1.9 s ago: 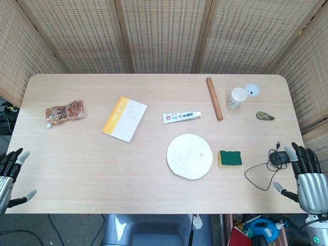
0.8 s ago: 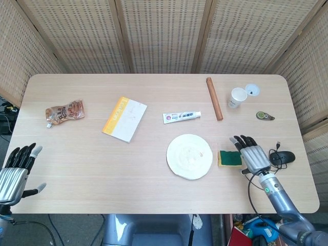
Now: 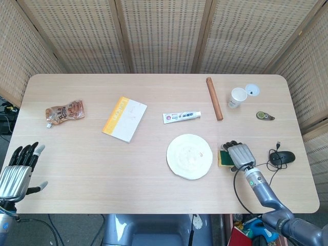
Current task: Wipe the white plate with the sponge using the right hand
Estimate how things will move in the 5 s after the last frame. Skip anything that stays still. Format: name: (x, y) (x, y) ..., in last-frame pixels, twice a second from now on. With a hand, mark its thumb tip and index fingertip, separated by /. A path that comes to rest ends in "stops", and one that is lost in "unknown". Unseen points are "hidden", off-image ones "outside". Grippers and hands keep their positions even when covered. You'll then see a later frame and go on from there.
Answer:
green and yellow sponge: (230, 158) (230, 158) (227, 154) hidden (206, 149) (205, 150) (204, 153) (203, 155) (201, 155) (198, 154) (197, 153)
left robot hand: (47, 182)/(44, 146) (48, 183)/(45, 146) (49, 183)/(46, 146) (49, 182)/(46, 146) (45, 183)/(43, 146) (44, 183)/(41, 147) (44, 183)/(42, 147) (50, 184)/(52, 148) stops
right robot hand: (232, 170)/(222, 147) (235, 168)/(227, 147) (233, 164)/(225, 145) (220, 154)/(207, 143) (213, 156)/(192, 147) (213, 155)/(193, 147) (212, 157)/(193, 148) (211, 159)/(193, 150) (209, 159)/(191, 150) (206, 157)/(188, 148) (205, 156)/(187, 147)

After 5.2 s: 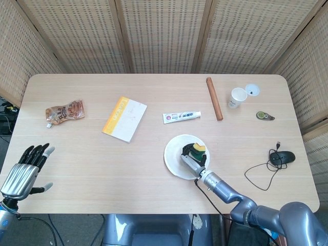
green and yellow sponge: (197, 152) (194, 155) (195, 154) (198, 151) (199, 152) (198, 154) (197, 152) (196, 149) hidden (220, 145) (219, 143)
right robot hand: (205, 156)/(187, 147) (203, 158)/(185, 149) (203, 157)/(186, 149) (206, 154)/(188, 145) (207, 155)/(189, 147) (206, 157)/(189, 148) (205, 156)/(188, 147) (206, 150)/(189, 141) (216, 148)/(203, 135) (224, 155)/(214, 135) (222, 157)/(211, 129)

